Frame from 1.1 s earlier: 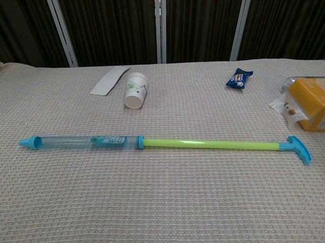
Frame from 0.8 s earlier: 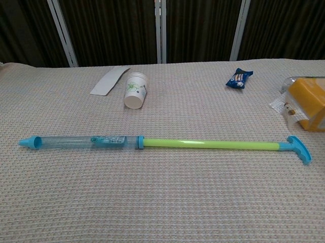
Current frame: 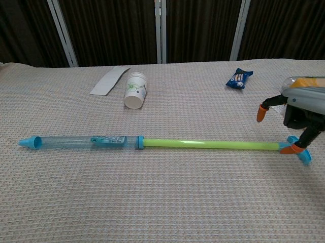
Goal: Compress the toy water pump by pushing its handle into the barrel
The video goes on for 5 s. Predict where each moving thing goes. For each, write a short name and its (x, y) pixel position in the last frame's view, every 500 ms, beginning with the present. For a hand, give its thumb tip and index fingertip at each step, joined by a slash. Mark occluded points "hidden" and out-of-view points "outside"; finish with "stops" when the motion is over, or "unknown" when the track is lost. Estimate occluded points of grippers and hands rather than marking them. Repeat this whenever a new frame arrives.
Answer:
blue and green toy water pump: (164, 144) (164, 144) (163, 144) (163, 145) (164, 146) (166, 145) (167, 143) (168, 136) (170, 127) (168, 126) (167, 137)
left robot hand: outside outside outside outside outside (52, 151)/(63, 131) (59, 152)/(66, 139) (65, 143)/(71, 130) (92, 137)/(96, 124) (110, 136)/(114, 123) (104, 139)/(114, 103)
right robot hand: (281, 151)/(259, 121) (270, 151)/(262, 139) (273, 151)/(268, 142) (274, 151)/(271, 144) (276, 151)/(273, 143) (279, 148)/(275, 141) (278, 147)/(275, 139) (270, 140)/(267, 132) (243, 132)/(240, 123) (222, 130)/(219, 121) (227, 134)/(212, 102)

